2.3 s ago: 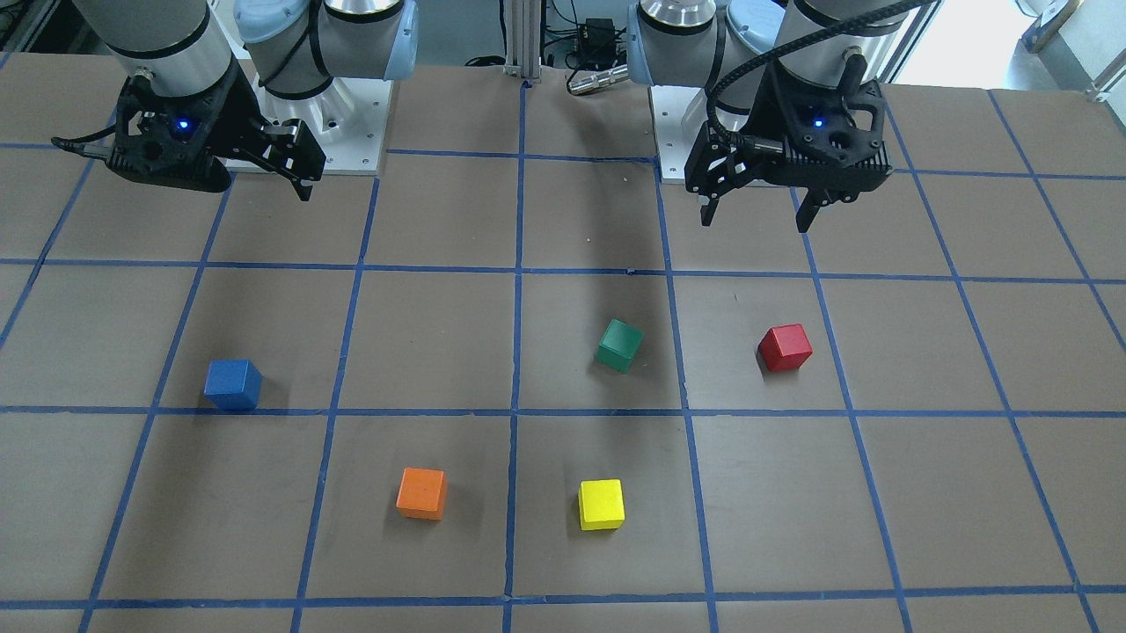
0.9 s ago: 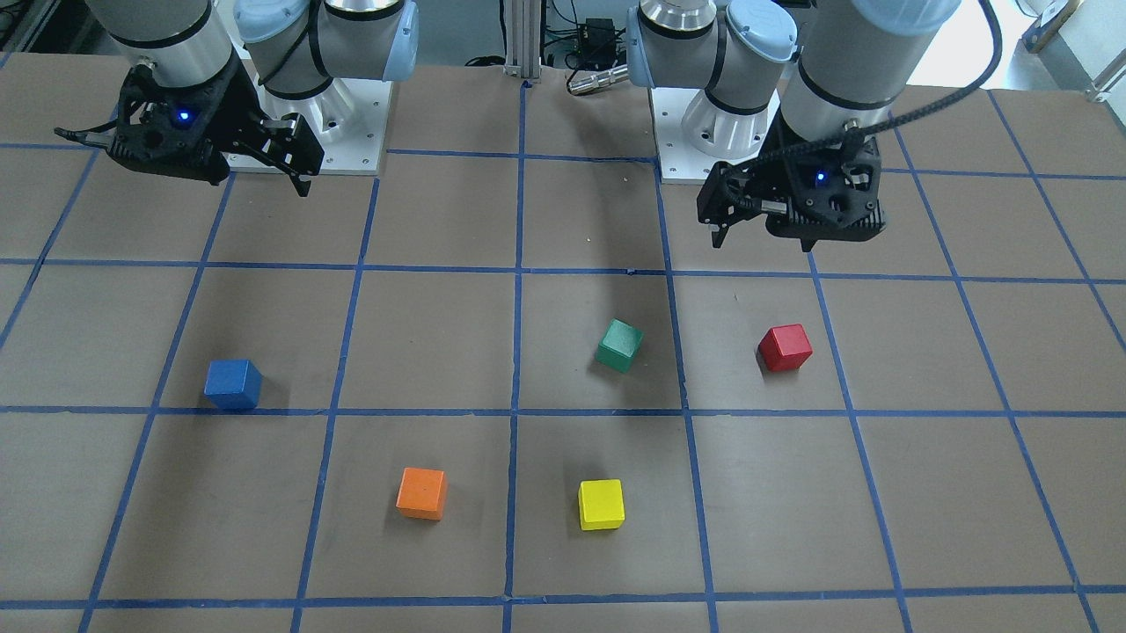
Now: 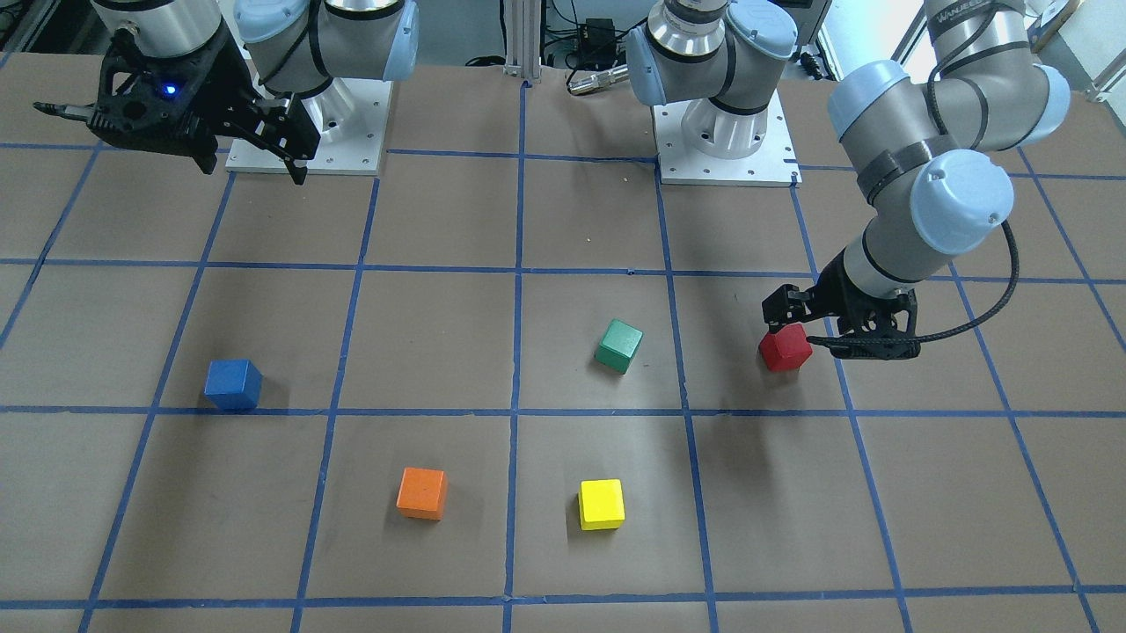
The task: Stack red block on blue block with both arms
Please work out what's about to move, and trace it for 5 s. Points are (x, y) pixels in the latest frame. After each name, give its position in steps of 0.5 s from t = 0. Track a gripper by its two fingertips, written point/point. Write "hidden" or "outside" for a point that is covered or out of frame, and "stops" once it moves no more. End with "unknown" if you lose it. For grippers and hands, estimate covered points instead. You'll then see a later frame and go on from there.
red block: (785, 348) (785, 348) (781, 354) (766, 373) (684, 380) (550, 377) (522, 405) (519, 416) stops
robot's left gripper: (837, 328)/(774, 327) (826, 345)/(768, 346) (805, 349)/(768, 349) (815, 370)/(777, 367) (678, 375)/(635, 367) (555, 386)/(515, 380) (538, 410)/(500, 409) (546, 412)/(492, 411) (615, 385)/(542, 375) (775, 295)/(693, 275) (808, 255)/(721, 238)
robot's right gripper: (300, 180)/(216, 170) (298, 176)/(215, 165) (300, 172)/(217, 162) (300, 175)/(218, 164) (301, 176)/(219, 165) (299, 176)/(216, 166) (301, 177)/(219, 166) (305, 180)/(224, 169) (305, 180)/(225, 169) (306, 181)/(225, 171) (336, 214)/(258, 205)

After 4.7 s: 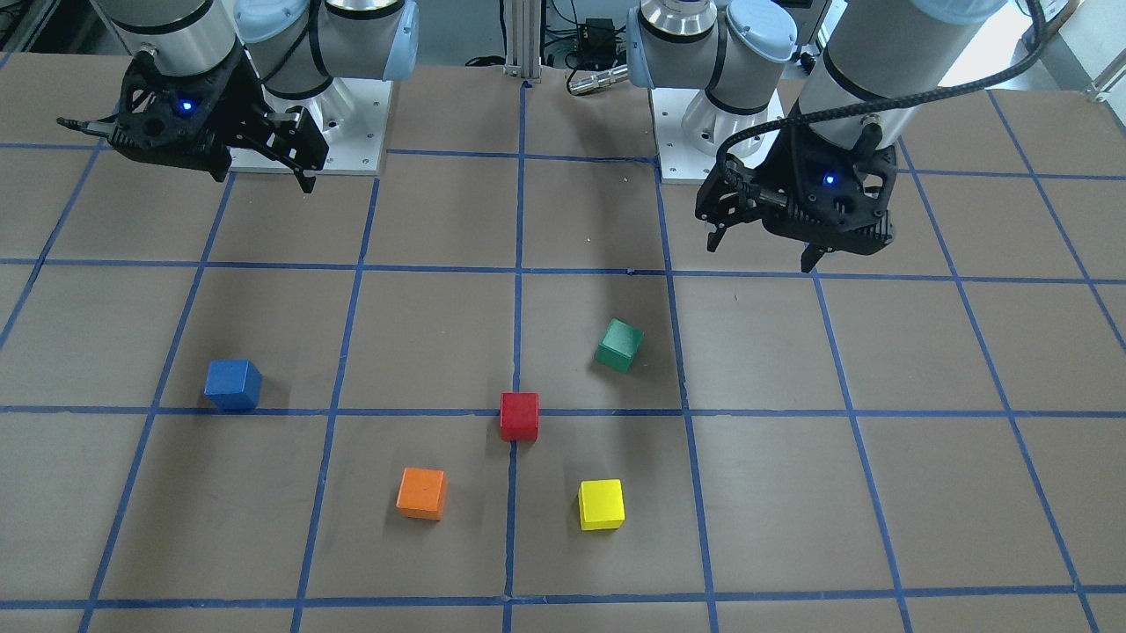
red block: (519, 417) (519, 417) (519, 417) (519, 417) (519, 417) (519, 417) (519, 417) (519, 417) (519, 417) (516, 415) (496, 403)
robot's left gripper: (799, 266)/(713, 247) (815, 257)/(727, 241) (814, 253)/(727, 246) stops
robot's right gripper: (310, 189)/(230, 178) (361, 237)/(282, 232) (408, 293)/(329, 293) (454, 345)/(377, 348) (510, 379)/(437, 379) (543, 392)/(474, 393) (558, 394)/(493, 395) (556, 396)/(493, 396) (552, 399)/(492, 398) (543, 401)/(505, 400) (517, 388)/(478, 386)

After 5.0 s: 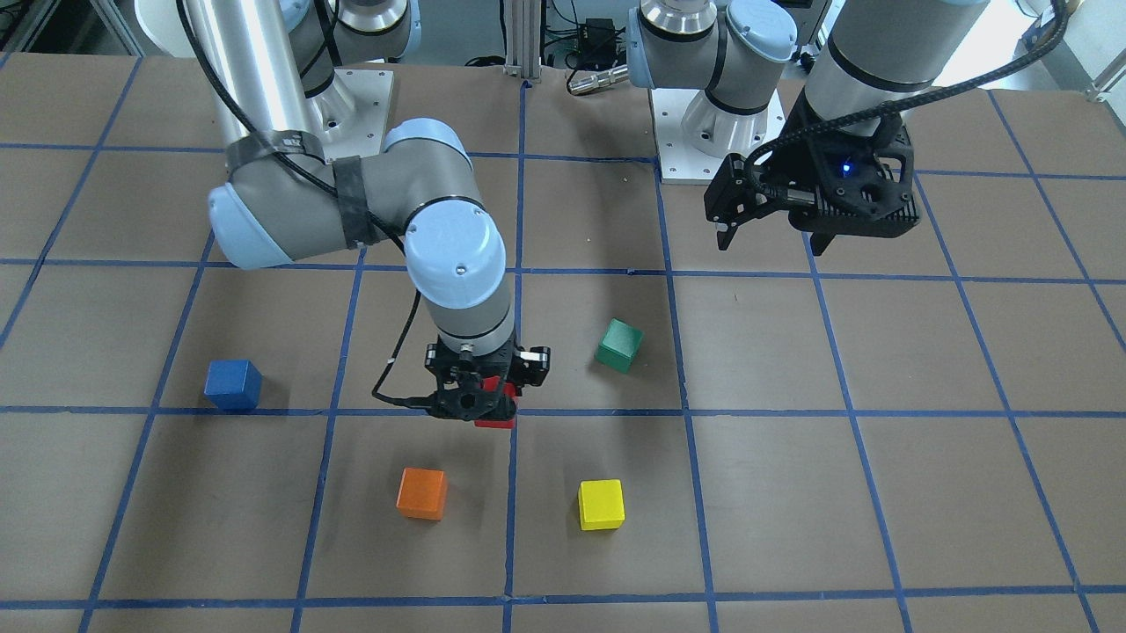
red block: (496, 403) (388, 369) (281, 335) (225, 330) (190, 338) (197, 344) (205, 351) (211, 357) stops
robot's right gripper: (517, 388)/(478, 386) (385, 346)/(341, 343) (291, 315)/(247, 314) (249, 315)/(206, 316) (218, 324)/(176, 326) (227, 327)/(187, 329) (236, 338)/(197, 340) (238, 343)/(199, 345) (239, 345)/(200, 347) stops

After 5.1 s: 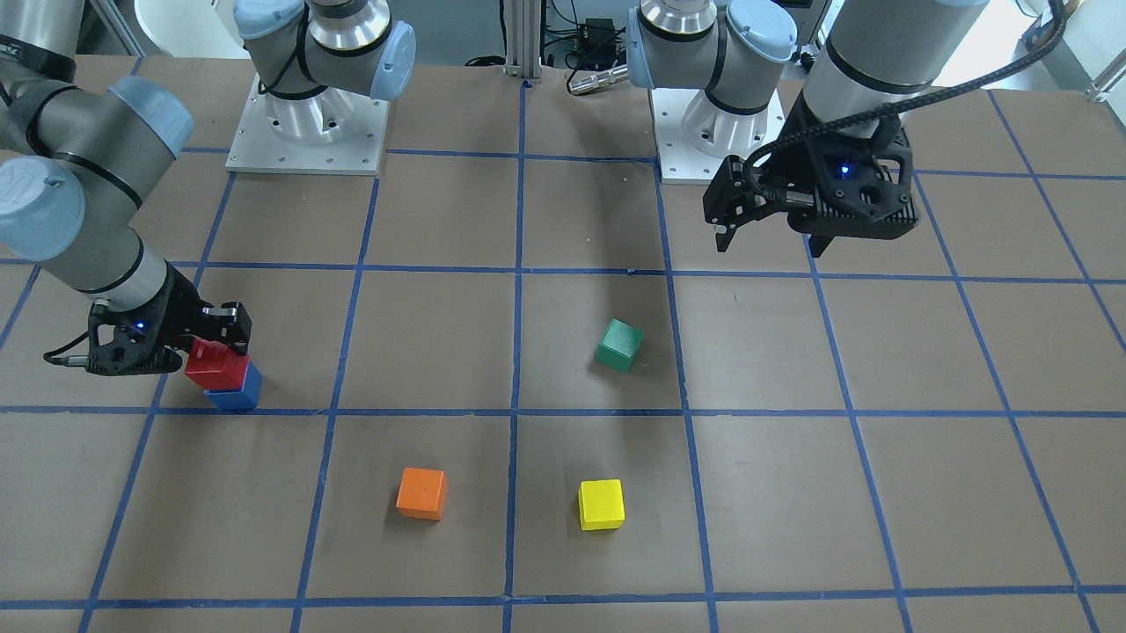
robot's right gripper: (244, 350)/(205, 352) (245, 349)/(206, 352) (250, 347)/(196, 350) (242, 343)/(173, 346) (214, 290)/(138, 292) (248, 229)/(168, 228) (302, 217)/(220, 216) (296, 217)/(212, 214) (298, 207)/(215, 202) (310, 205)/(227, 199) (310, 206)/(227, 200)

